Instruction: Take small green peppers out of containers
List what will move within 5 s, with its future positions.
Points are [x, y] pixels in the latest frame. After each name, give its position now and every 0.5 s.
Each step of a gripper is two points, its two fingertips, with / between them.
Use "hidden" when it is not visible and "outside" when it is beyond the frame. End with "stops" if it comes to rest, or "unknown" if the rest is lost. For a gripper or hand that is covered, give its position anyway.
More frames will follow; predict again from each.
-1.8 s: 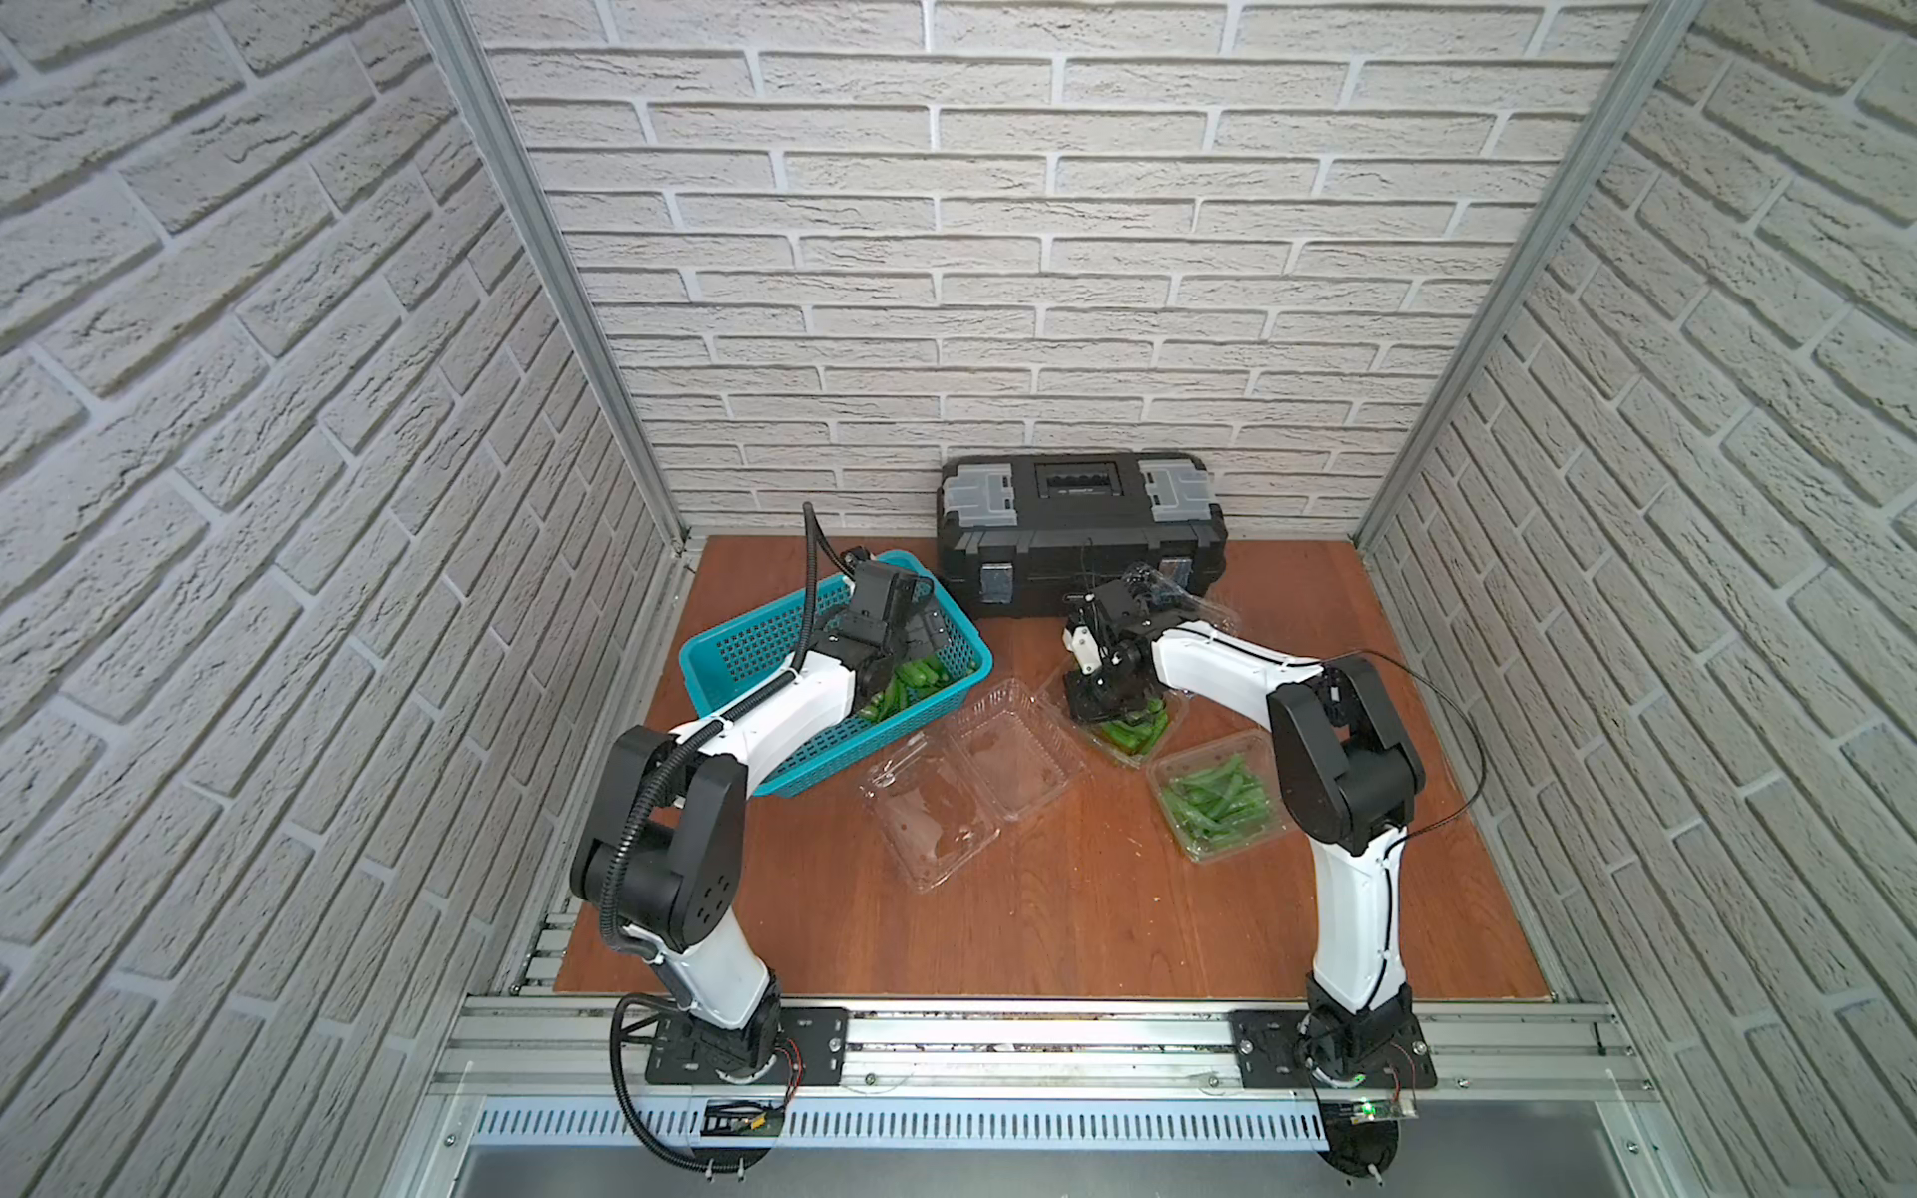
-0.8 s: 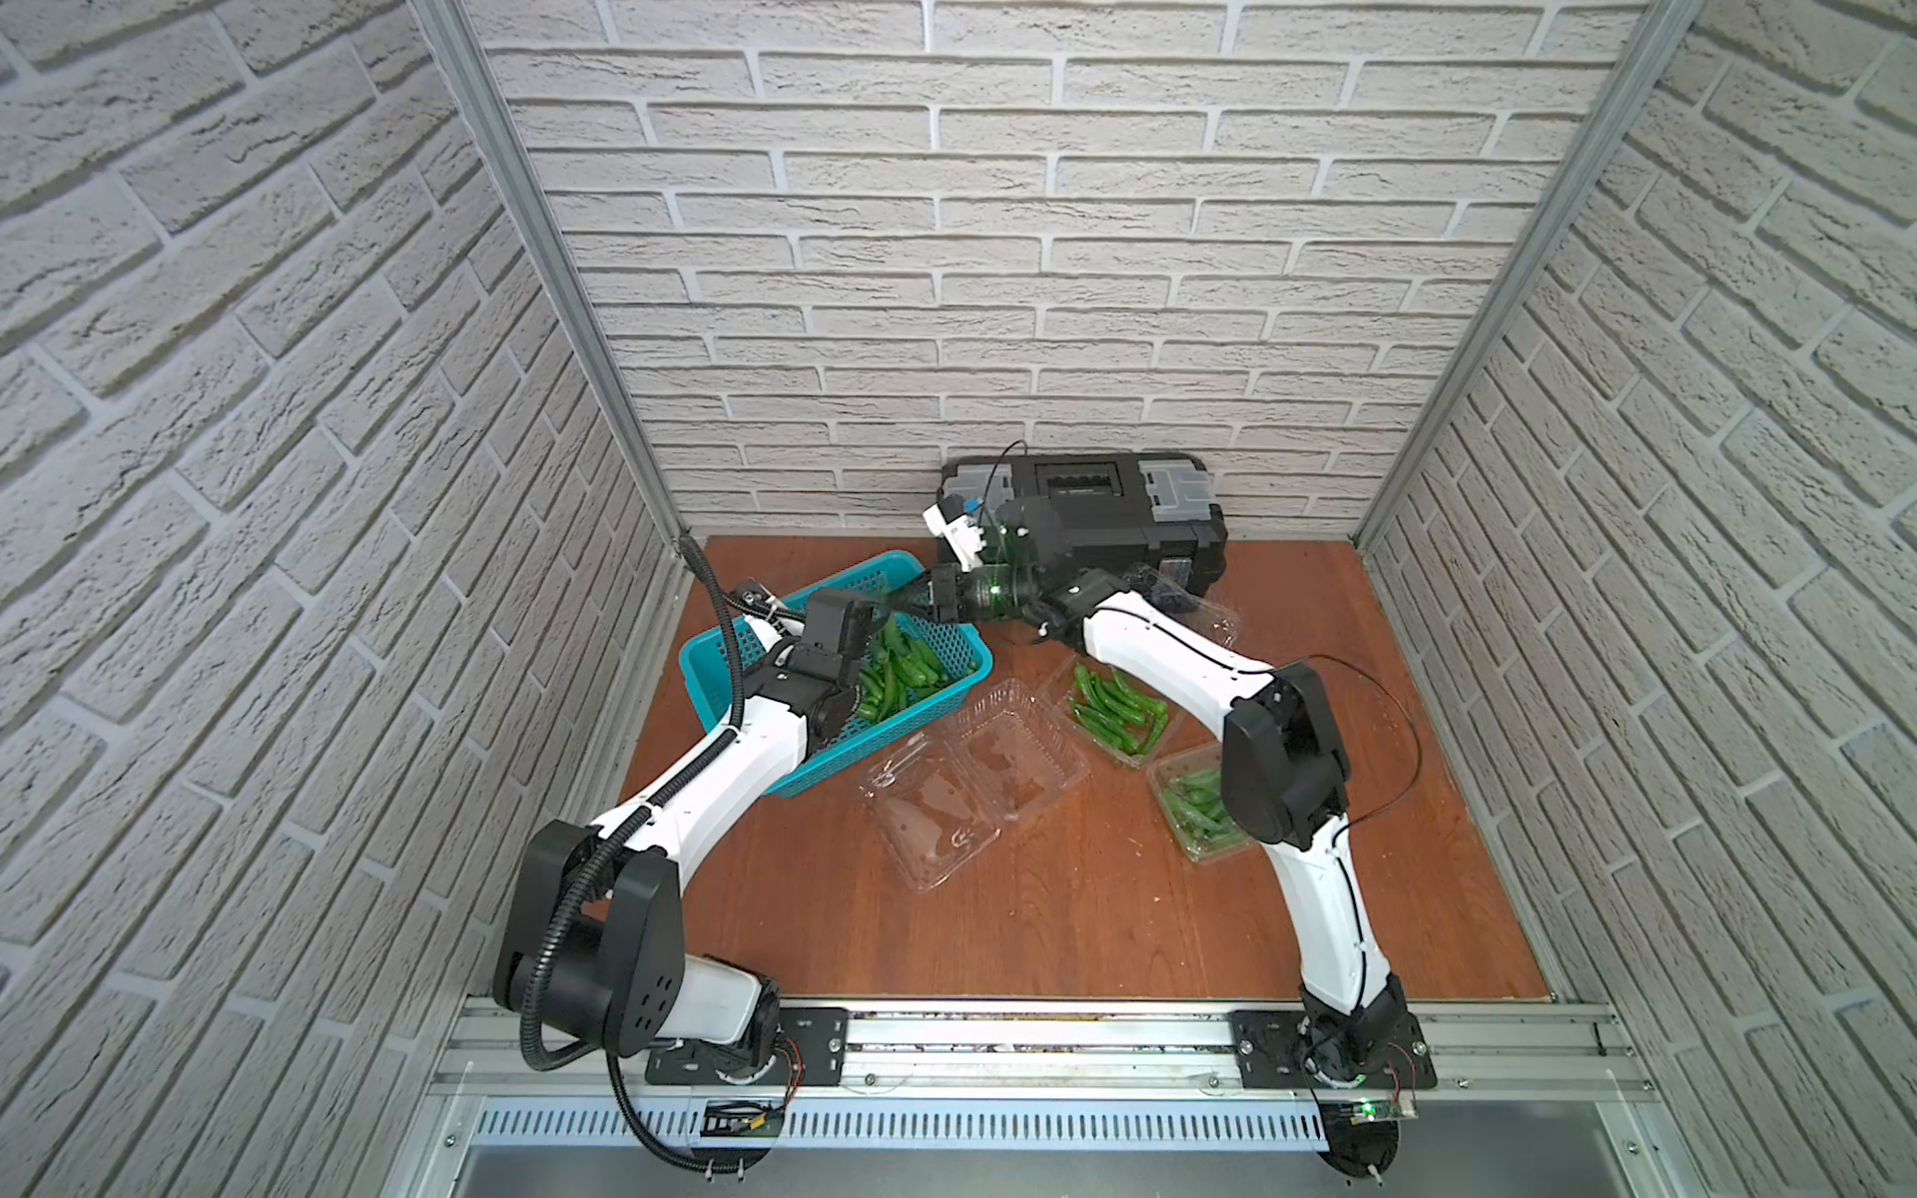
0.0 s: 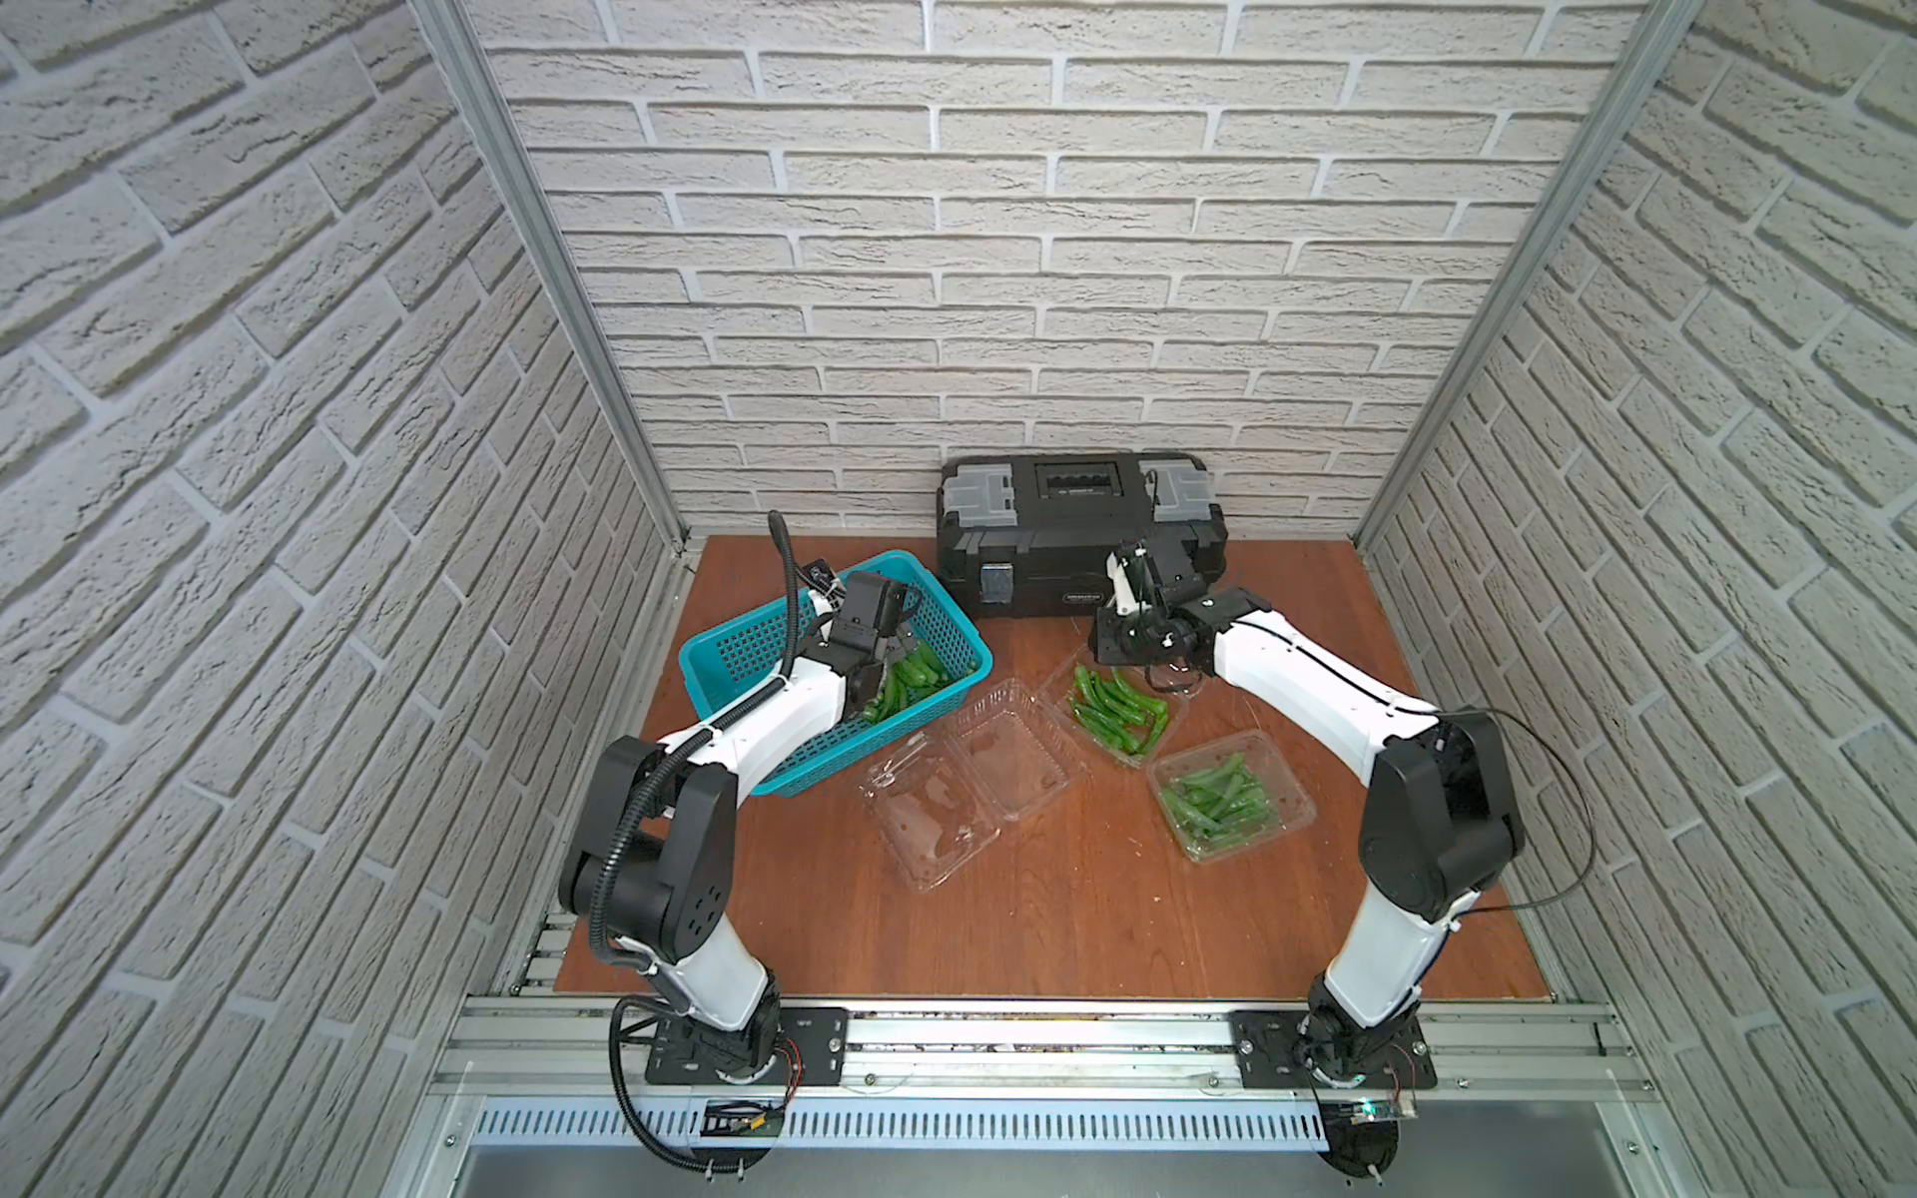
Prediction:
clear clamshell container: [970, 785] [970, 785] [970, 785] [970, 785] [970, 785] [970, 785] [970, 785] [961, 789] [942, 798] stops
clear clamshell container: [1144, 677] [1144, 677] [1153, 691] [1159, 701] [1159, 701] [1159, 701] [1159, 701] [1147, 702] [1120, 703] [1107, 704] [1103, 704]
small green pepper: [1096, 707] [1096, 707] [1096, 707] [1087, 676] [996, 657] [911, 659] hidden hidden hidden hidden hidden
small green pepper: [1102, 713] [1102, 713] [1102, 713] [1102, 713] [1102, 713] [1102, 713] [1102, 713] [1088, 712] [1057, 710] [1042, 707] [1037, 707]
small green pepper: [1135, 707] hidden hidden [1135, 707] [1135, 707] [1135, 707] [1135, 707] [1122, 709] [1093, 715] [1080, 713] [1076, 711]
small green pepper: [1117, 737] [1117, 737] [1117, 740] [1117, 743] [1117, 743] [1117, 743] [1117, 743] [1101, 742] [1067, 740] [1051, 740] [1048, 740]
robot's left gripper: [824, 658]/[884, 622] [956, 610]/[1017, 601] [1000, 625]/[1057, 620] [978, 620]/[1034, 608] [820, 625]/[881, 587] [845, 614]/[911, 586] [1049, 635]/[1108, 645] [1072, 666]/[1129, 688] [1042, 683]/[1096, 705] [1053, 688]/[1086, 701] [1050, 690]/[1074, 698]
robot's right gripper: [1090, 636]/[1111, 636] [1106, 696]/[1129, 693] [1105, 708]/[1112, 707] [1098, 666]/[1103, 665] [964, 590]/[969, 588] [953, 627]/[969, 627] [1153, 658]/[1176, 664] [1134, 696]/[1155, 701] [1100, 709]/[1120, 715] stops

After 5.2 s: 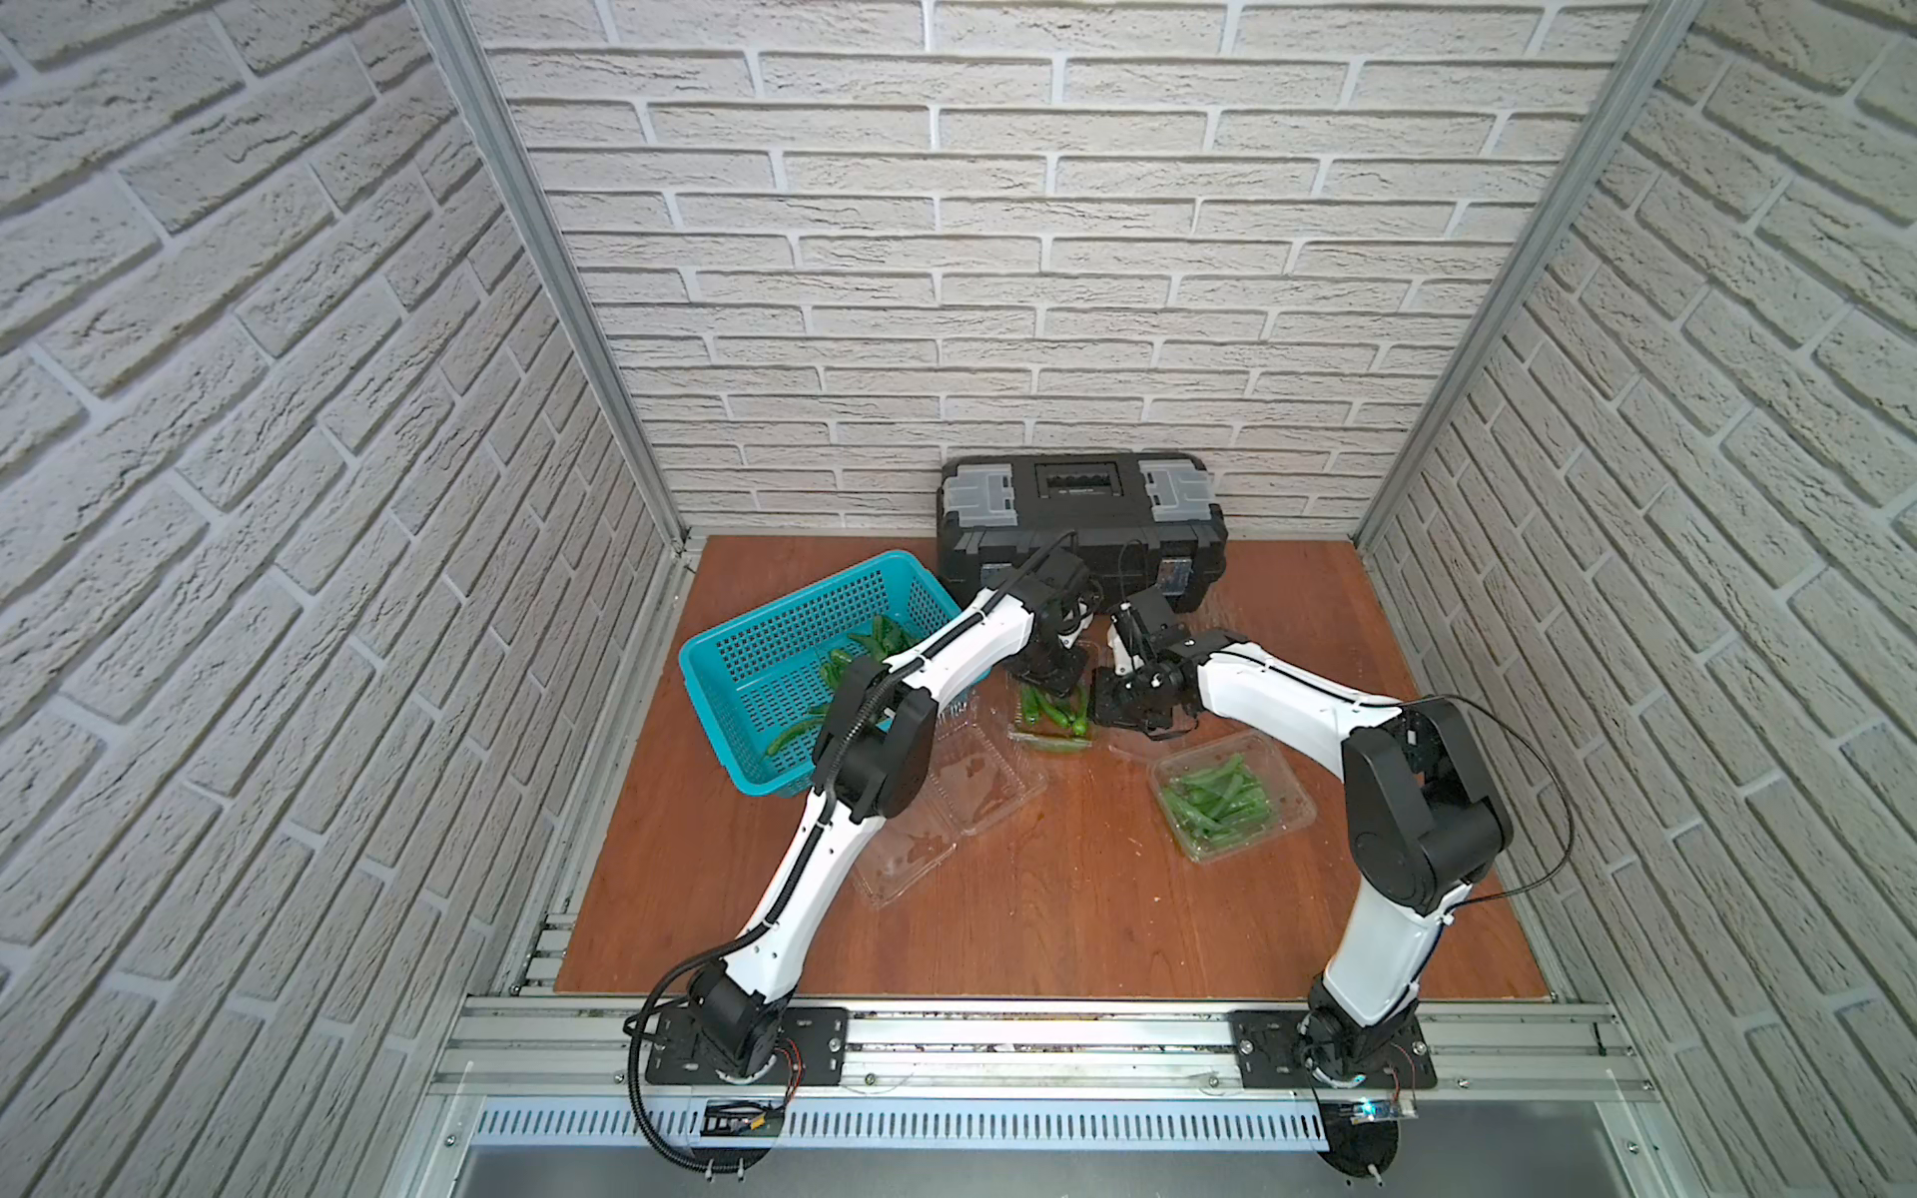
robot's left gripper: [1051, 686]/[1074, 693] [1051, 689]/[1067, 695] [1066, 688]/[1070, 689] [996, 610]/[999, 610] [796, 710]/[839, 674] [820, 674]/[868, 638] [827, 674]/[876, 639] [814, 677]/[864, 639] [910, 627]/[968, 614] [1033, 654]/[1079, 670] [1025, 687]/[1065, 707]
robot's right gripper: [1088, 709]/[1109, 712] [1089, 704]/[1109, 707] [1091, 699]/[1111, 701] [1057, 678]/[1077, 678] [1028, 710]/[1047, 708] [1034, 705]/[1047, 703] [1044, 701]/[1048, 700] [955, 612]/[963, 611] [1007, 636]/[1021, 638] [1109, 622]/[1124, 627] [1113, 627]/[1128, 632]

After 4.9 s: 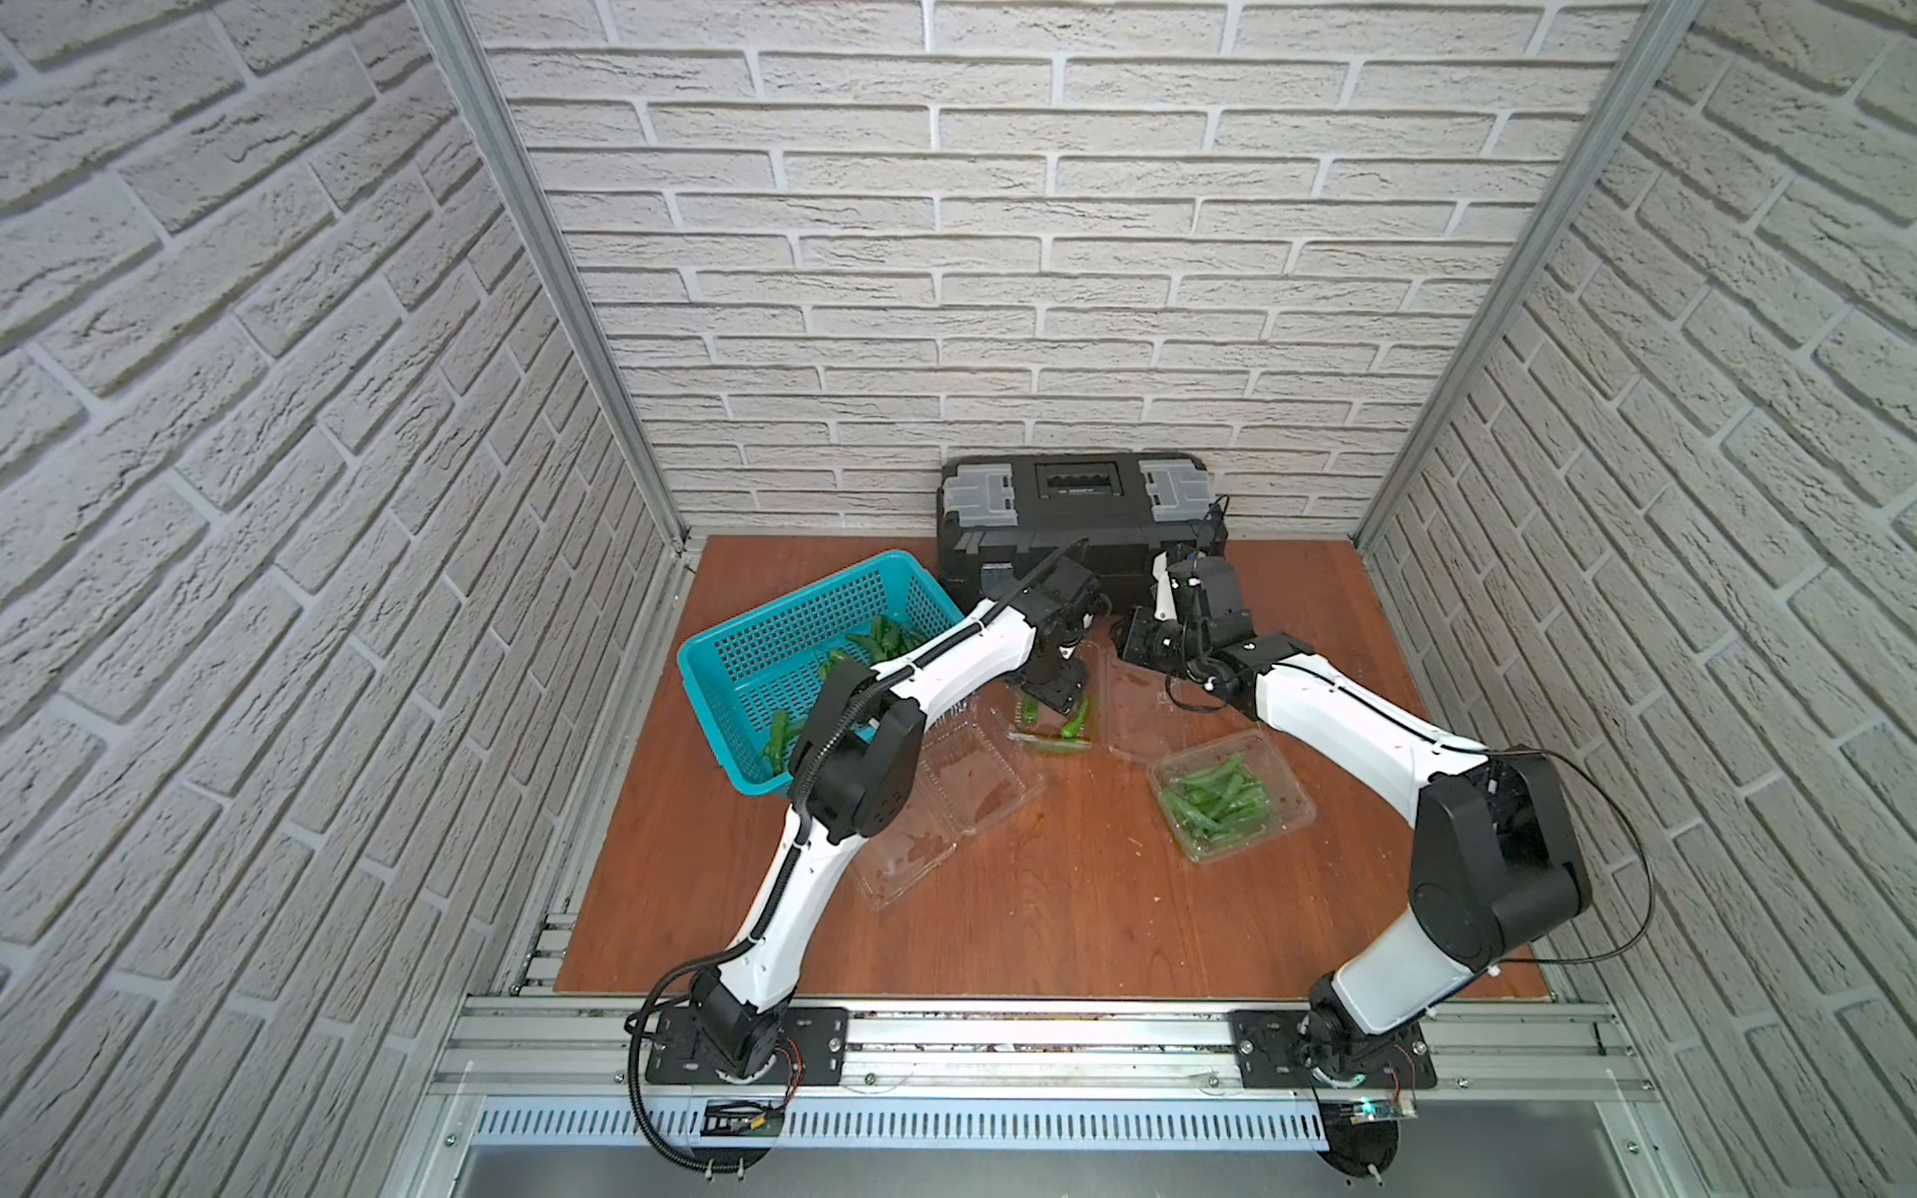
small green pepper: [1030, 701] hidden hidden hidden hidden [878, 689] stops
small green pepper: [1075, 710] [1070, 710] [1069, 710] [1069, 710] [1069, 710] [1069, 710] hidden hidden [948, 636] [929, 665] [929, 665]
robot's left gripper: [1024, 680]/[1067, 700] [1028, 703]/[1054, 717] [1041, 712]/[1047, 716] [1036, 650]/[1043, 652] [816, 677]/[866, 645] [825, 675]/[878, 639] [828, 669]/[881, 633] [828, 670]/[883, 632] [821, 672]/[877, 633] [816, 686]/[873, 647] [818, 695]/[876, 656]
robot's right gripper: [1113, 626]/[1128, 630] [1114, 631]/[1129, 636] [1115, 635]/[1130, 639] [1082, 653]/[1097, 655] [1045, 704]/[1061, 702] [1051, 717]/[1072, 713] [1055, 725]/[1071, 723] [1039, 691]/[1044, 690] [949, 648]/[963, 642] [1036, 667]/[1050, 663] [1036, 744]/[1068, 732]

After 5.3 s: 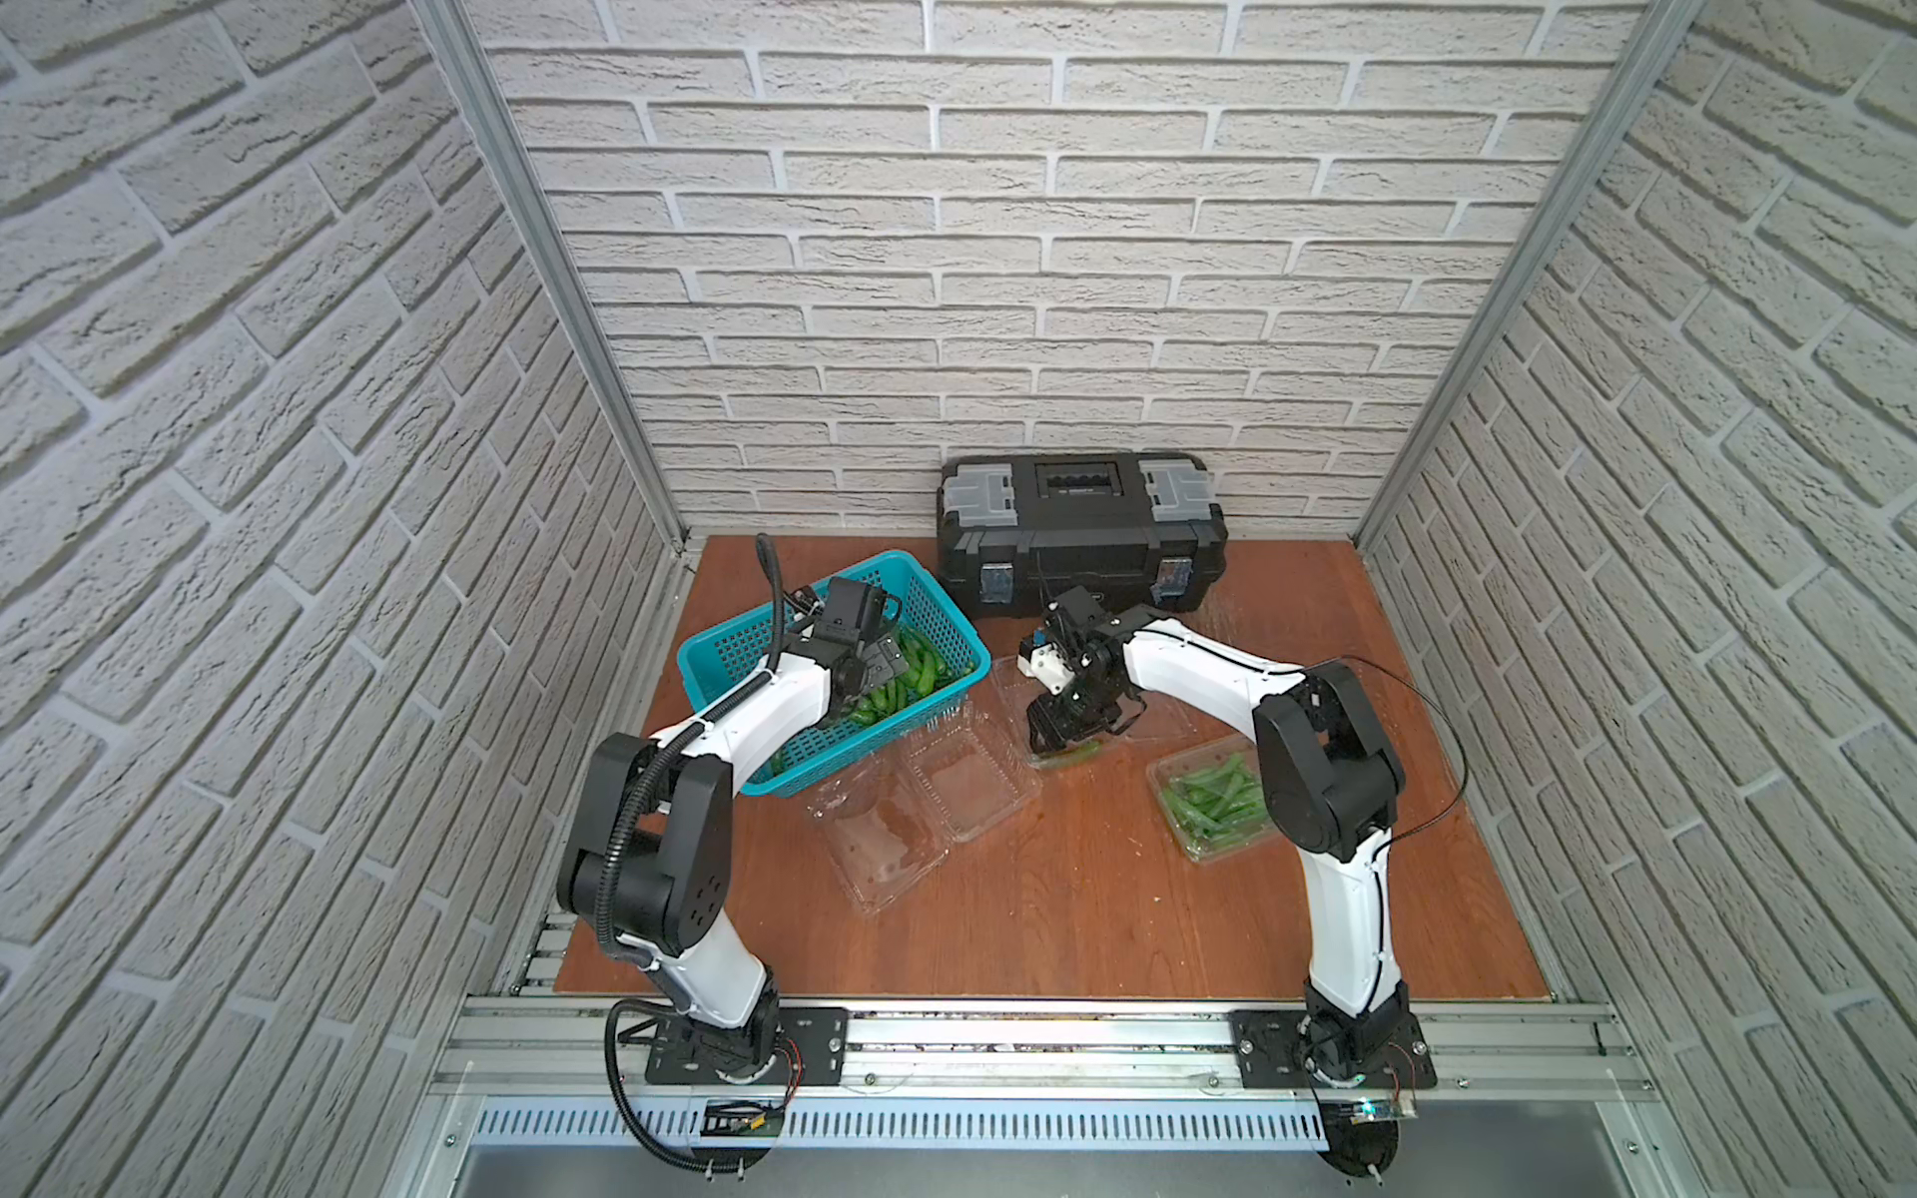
small green pepper: [1069, 752] [1075, 758] [1078, 767] [1072, 752] [1075, 755] [1077, 748] [1080, 744] [1086, 742] [1055, 706] [923, 668] [923, 674]
robot's left gripper: [821, 696]/[878, 657] [831, 694]/[887, 655] [837, 683]/[893, 645] [837, 684]/[893, 646] [837, 683]/[894, 646] [838, 683]/[894, 646] [839, 685]/[896, 648] [840, 686]/[896, 650] [827, 680]/[883, 642] [817, 662]/[876, 625] [985, 610]/[1049, 613]
robot's right gripper: [1034, 744]/[1064, 730] [1031, 757]/[1058, 742] [1036, 772]/[1061, 754] [1028, 721]/[1052, 706] [1038, 756]/[1059, 740] [1050, 748]/[1068, 733] [1039, 721]/[1058, 708] [1057, 742]/[1064, 737] [1038, 653]/[1041, 652] [929, 596]/[945, 588] [1164, 635]/[1193, 645]

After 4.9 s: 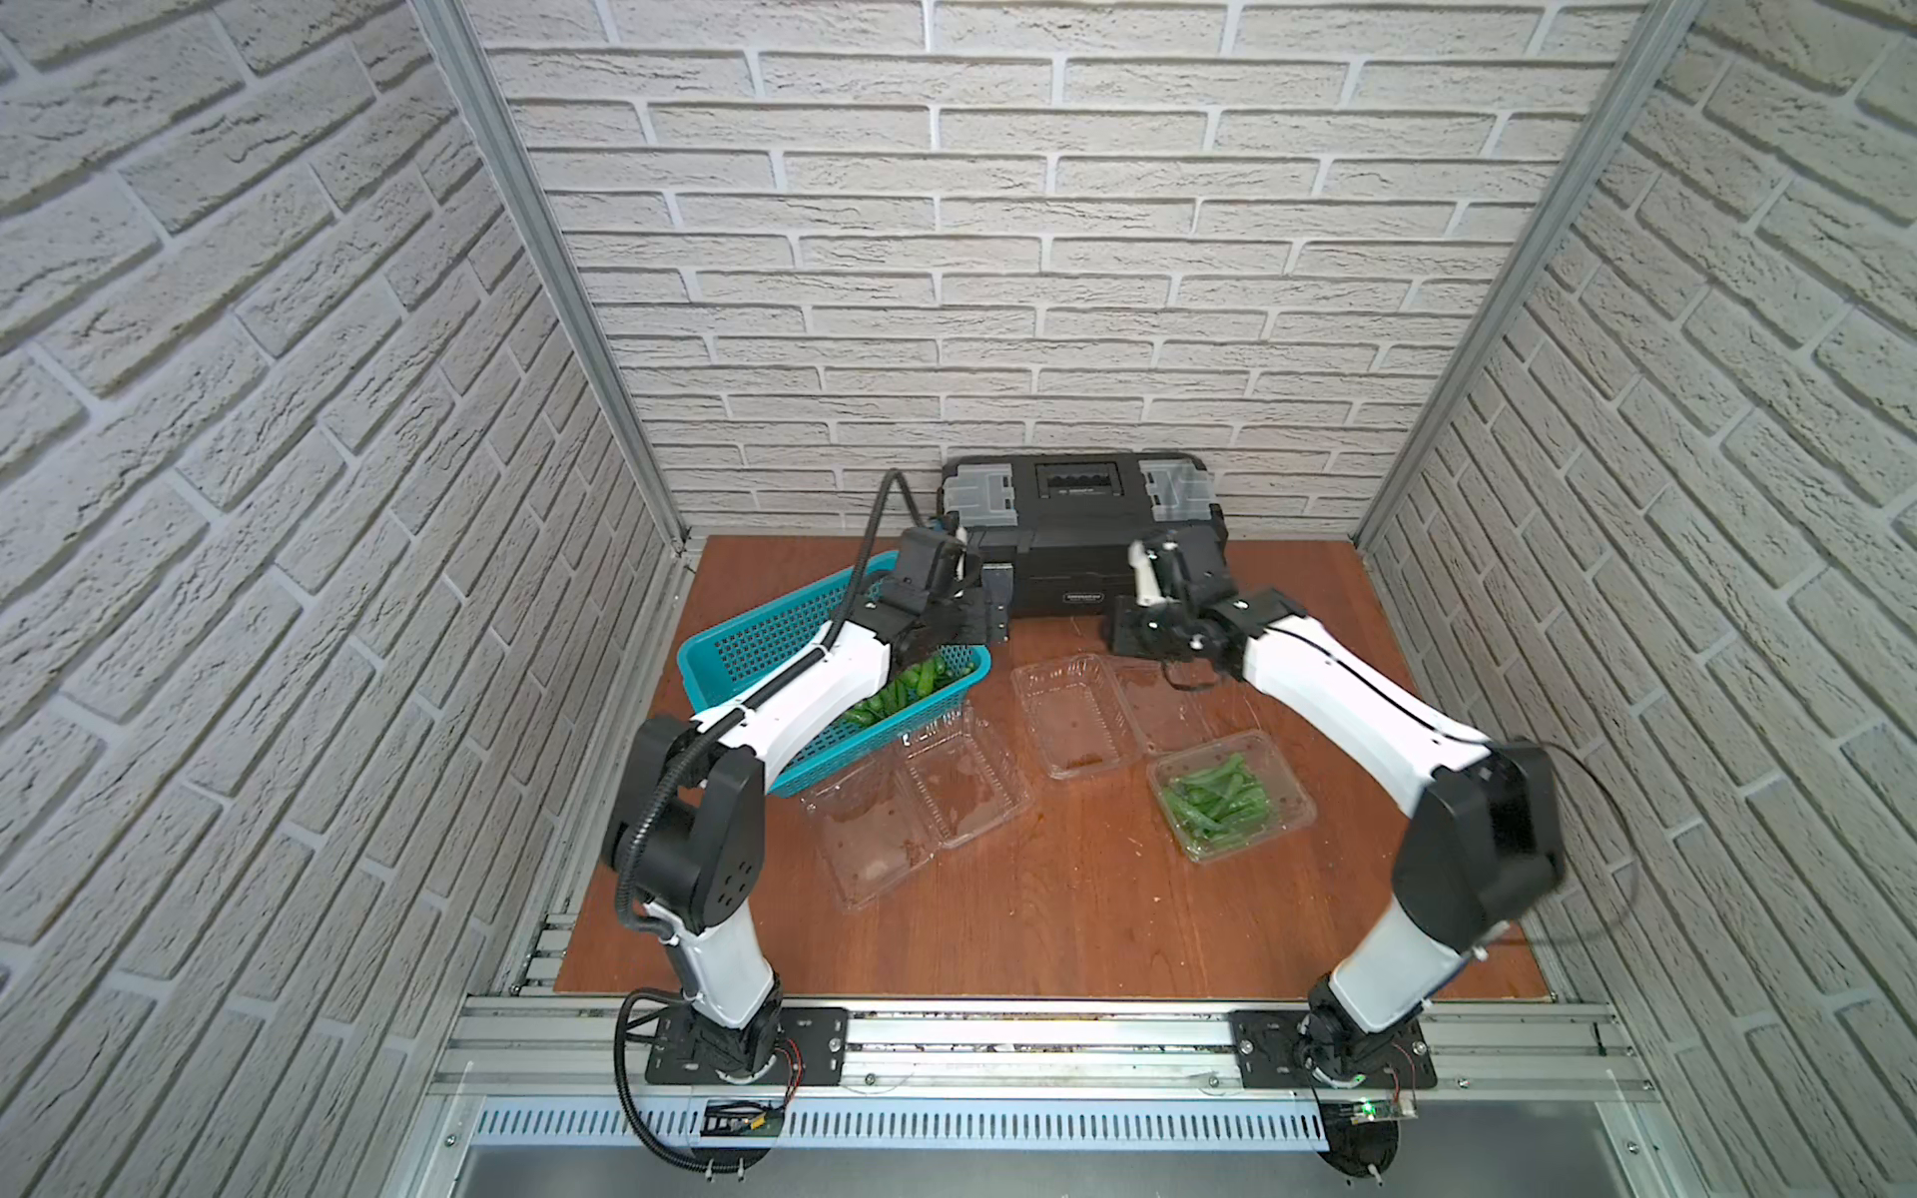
clear clamshell container: [914, 809] [914, 809] [914, 809] [881, 857] [869, 872] stops
clear clamshell container: [1114, 713] [1114, 713] [1114, 713] [1021, 722] [1012, 719] [1011, 717] stops
clear clamshell container with green peppers: [1228, 797] [1228, 797] [1228, 797] [1147, 752] [1147, 752] [1143, 751] [1129, 749] [1141, 727] [1132, 724] [1126, 713] [1120, 707]
robot's left gripper: [940, 616]/[1005, 609] [1064, 659]/[1121, 684] [1067, 671]/[1121, 703] [1068, 674]/[1122, 707] [1069, 675]/[1122, 708] [1077, 685]/[1129, 717] [1076, 689]/[1129, 721] [1080, 671]/[1131, 712] [1100, 686]/[1146, 736] [1106, 690]/[1150, 742] [1102, 675]/[1146, 730]
robot's right gripper: [1094, 626]/[1119, 629] [1255, 745]/[1298, 779] [1249, 789]/[1297, 829] [1147, 693]/[1189, 708] [1151, 699]/[1189, 708] [1142, 729]/[1176, 738] [1144, 729]/[1152, 732] [1161, 705]/[1162, 705] [1159, 693]/[1159, 693] [1146, 683]/[1146, 683] [1137, 673]/[1137, 673]

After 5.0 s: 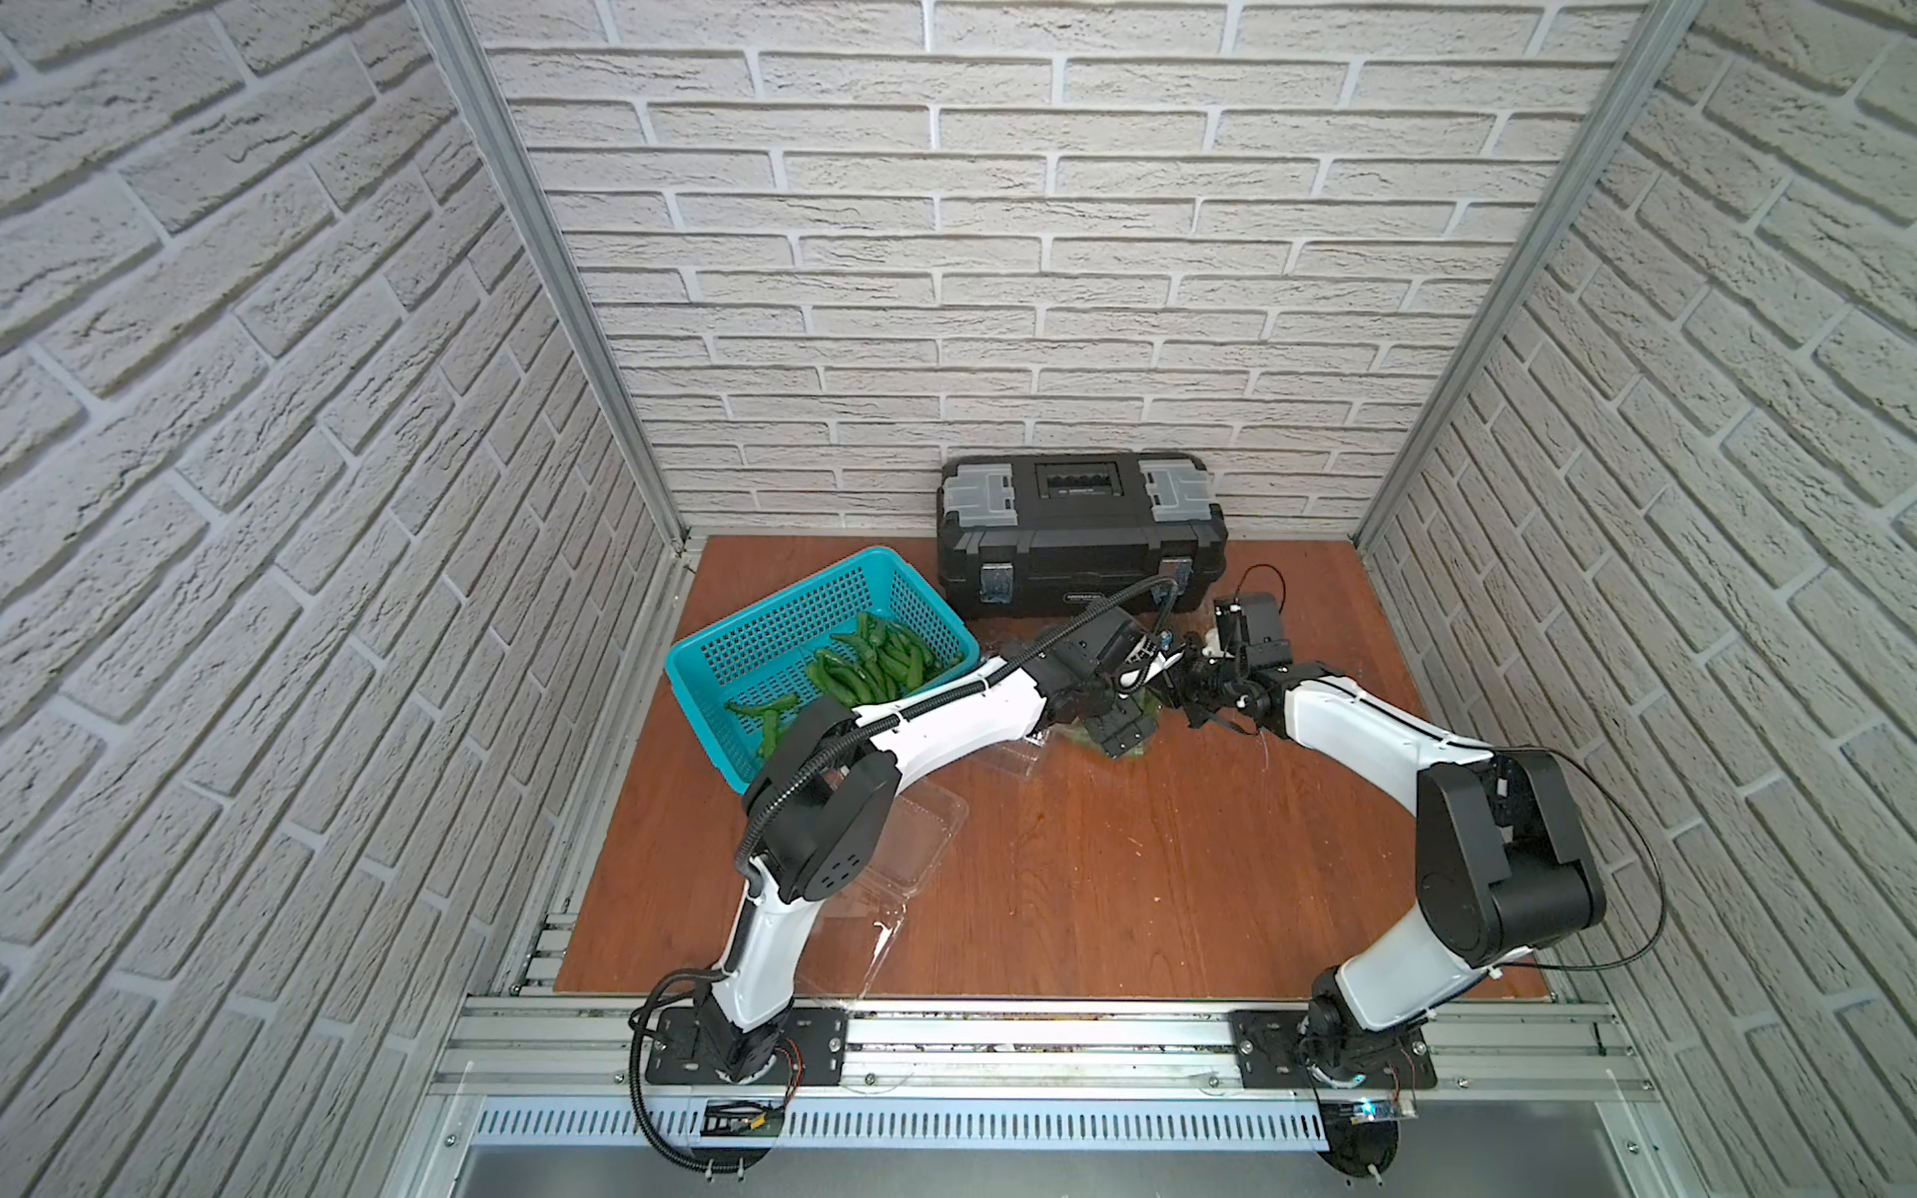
clear clamshell container with green peppers: [1120, 707] [1117, 701] [1118, 701] [1137, 703] [1141, 699] [1129, 692] [1123, 689] [1124, 689] [1129, 691] [1123, 686] [1106, 668]
robot's left gripper: [1101, 673]/[1145, 728] [1102, 670]/[1129, 711] [1115, 693]/[1115, 694] [1127, 698]/[1127, 698] [1144, 689]/[1144, 689] [1113, 682]/[1113, 682] [1113, 687]/[1113, 687] [1114, 689]/[1114, 689] [1105, 666]/[1105, 666] [1024, 617]/[1070, 630] [973, 583]/[1038, 585]
robot's right gripper: [1137, 673]/[1137, 673] [1132, 678]/[1133, 679] [1136, 683]/[1139, 689] [1154, 676]/[1173, 697] [1159, 677]/[1190, 699] [1140, 671]/[1168, 688] [1144, 691]/[1172, 710] [1143, 693]/[1171, 713] [1170, 703]/[1199, 725] [1190, 681]/[1223, 699] [1121, 668]/[1143, 676]

